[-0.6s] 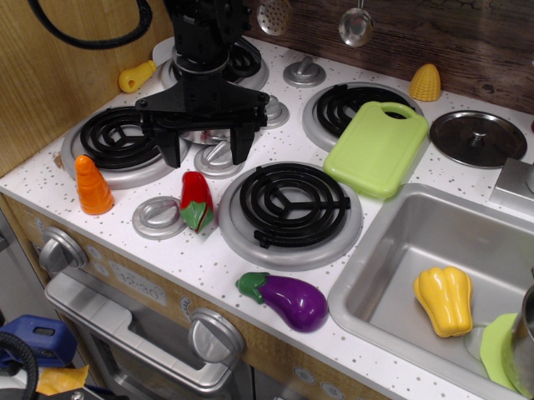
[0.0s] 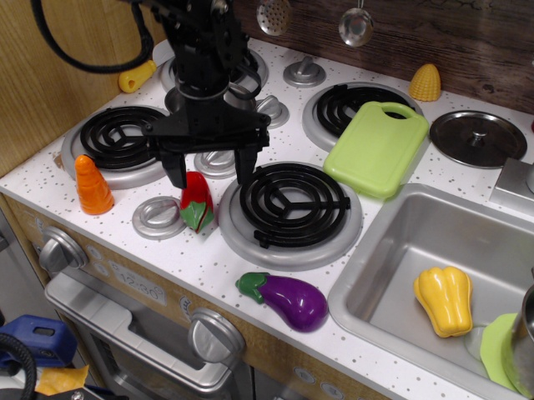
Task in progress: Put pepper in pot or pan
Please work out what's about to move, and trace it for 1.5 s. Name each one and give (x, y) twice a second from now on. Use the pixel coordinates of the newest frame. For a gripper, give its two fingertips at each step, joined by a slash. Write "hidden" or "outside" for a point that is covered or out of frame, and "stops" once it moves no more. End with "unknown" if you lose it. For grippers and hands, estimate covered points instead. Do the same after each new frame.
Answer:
red chili pepper: (196, 201) (199, 195) (191, 176) (184, 161)
black gripper: (180, 188)/(244, 184) (179, 200)/(238, 196) (170, 187)/(221, 185) (162, 177)/(208, 176)

